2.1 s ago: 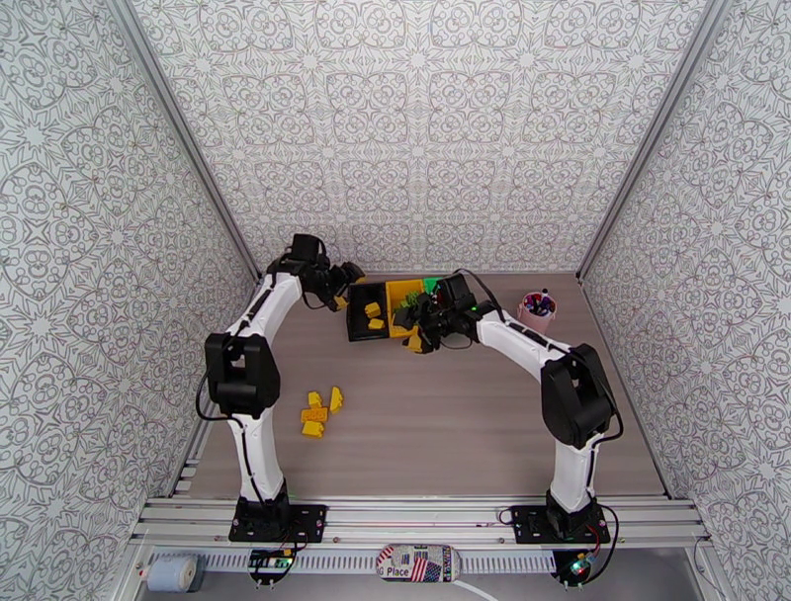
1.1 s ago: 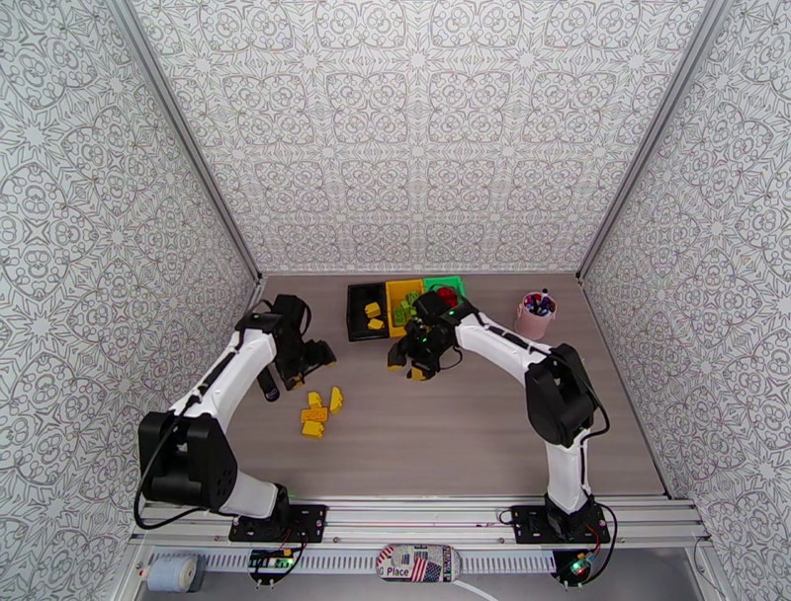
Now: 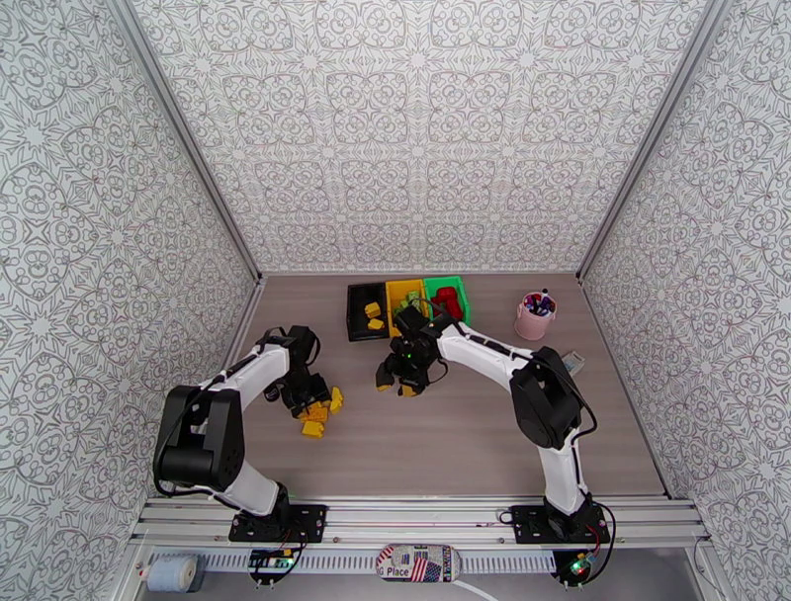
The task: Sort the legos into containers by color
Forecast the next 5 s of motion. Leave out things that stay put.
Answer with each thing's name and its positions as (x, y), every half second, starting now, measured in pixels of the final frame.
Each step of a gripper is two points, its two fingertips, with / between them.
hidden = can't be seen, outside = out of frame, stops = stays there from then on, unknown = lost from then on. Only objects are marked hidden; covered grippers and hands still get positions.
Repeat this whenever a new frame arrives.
small yellow lego brick: (314, 399) (314, 398) (314, 396) (342, 346) (361, 310) stops
left gripper: (303, 416)/(328, 403) (303, 407)/(326, 398) (304, 399)/(324, 392) (331, 351)/(348, 340) (343, 311)/(362, 294) (336, 326)/(360, 309) (324, 356)/(354, 339) (319, 382)/(352, 368) (324, 402)/(355, 394) (324, 401)/(354, 395) (334, 395)/(360, 389)
right gripper: (382, 388)/(407, 394) (380, 386)/(405, 392) (378, 383)/(403, 390) (387, 359)/(409, 369) (400, 356)/(421, 368) (401, 360)/(423, 372) (399, 365)/(422, 377) (395, 376)/(419, 386) (389, 394)/(414, 402) (393, 402)/(419, 408) (395, 403)/(420, 409)

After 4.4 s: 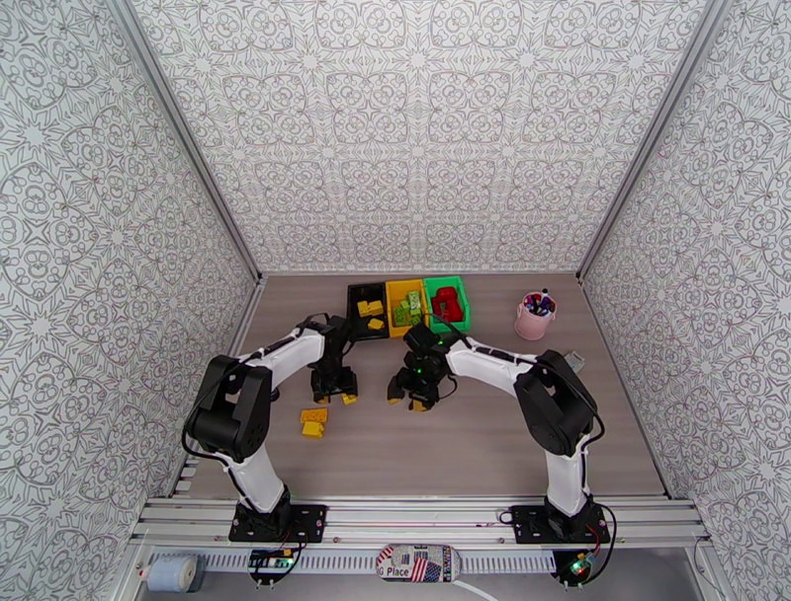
long yellow lego brick: (346, 393) (347, 392) (353, 378) (356, 331) (370, 317) stops
orange-yellow rectangular lego brick: (314, 416) (314, 416) (314, 416) (314, 416) (314, 416) (314, 416) (314, 416) (314, 416) (318, 414) (324, 410) (339, 359)
left gripper: (323, 402)/(353, 396) (333, 396)/(359, 390) (341, 381)/(363, 375) (346, 336)/(363, 325) (341, 313)/(363, 293) (318, 346)/(351, 324) (300, 385)/(341, 362) (293, 418)/(339, 399) (298, 421)/(340, 407) (306, 415)/(342, 406) (323, 367)/(355, 353)
right gripper: (393, 402)/(419, 408) (395, 403)/(420, 409) (394, 401)/(419, 407) (384, 350)/(404, 361) (382, 316)/(400, 331) (392, 337)/(411, 352) (396, 363)/(417, 376) (389, 383)/(412, 393) (387, 384)/(411, 395) (387, 381)/(410, 393) (388, 372)/(410, 383)

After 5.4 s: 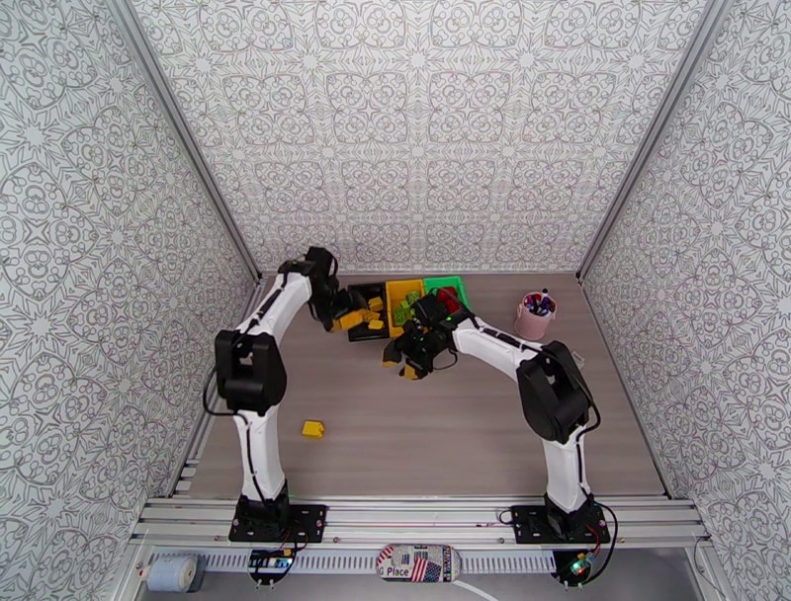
chunky yellow lego brick: (313, 429) (313, 429) (313, 429) (313, 429) (313, 429) (313, 429) (314, 426) (325, 406) (356, 361) (362, 333) (365, 308)
left gripper: (336, 329)/(365, 310) (334, 322)/(365, 298) (316, 356)/(350, 330) (299, 405)/(336, 373) (295, 449)/(329, 410) (304, 458)/(328, 419) (310, 441)/(327, 411) (317, 416)/(332, 396) (347, 370)/(363, 354) (344, 346)/(367, 327) (336, 326)/(366, 302)
right gripper: (388, 364)/(410, 376) (391, 359)/(414, 371) (394, 362)/(418, 373) (399, 371)/(423, 378) (400, 387)/(426, 388) (401, 391)/(426, 391) (402, 392)/(426, 390) (402, 386)/(426, 386) (403, 360)/(425, 367) (419, 350)/(442, 362) (439, 344)/(462, 359)

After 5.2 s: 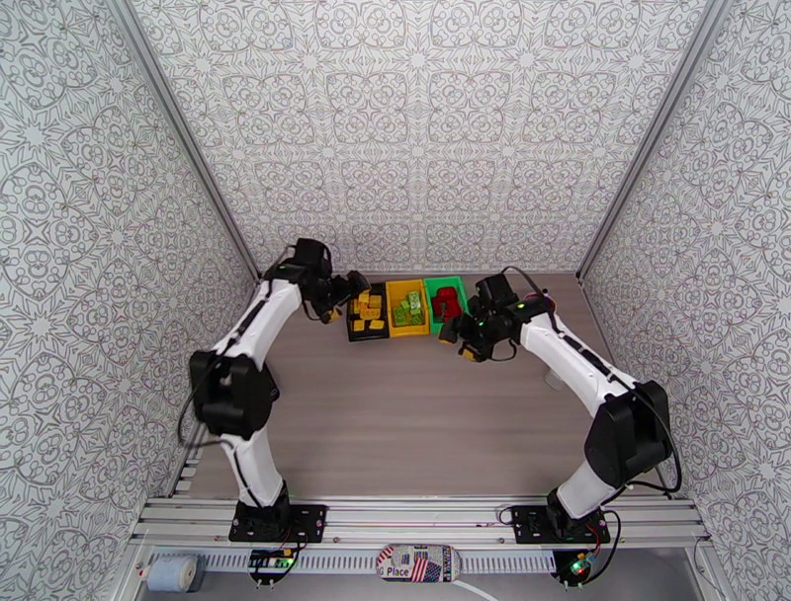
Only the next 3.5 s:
left gripper: (334, 319)/(366, 293) (297, 310)/(335, 293) (256, 331)/(305, 326) (248, 368)/(301, 358) (249, 370)/(303, 360) (255, 359)/(304, 349) stops
right gripper: (445, 341)/(468, 357) (490, 321)/(520, 338) (534, 326)/(573, 344) (535, 354)/(591, 362) (522, 345)/(576, 352) (517, 343)/(567, 348) stops

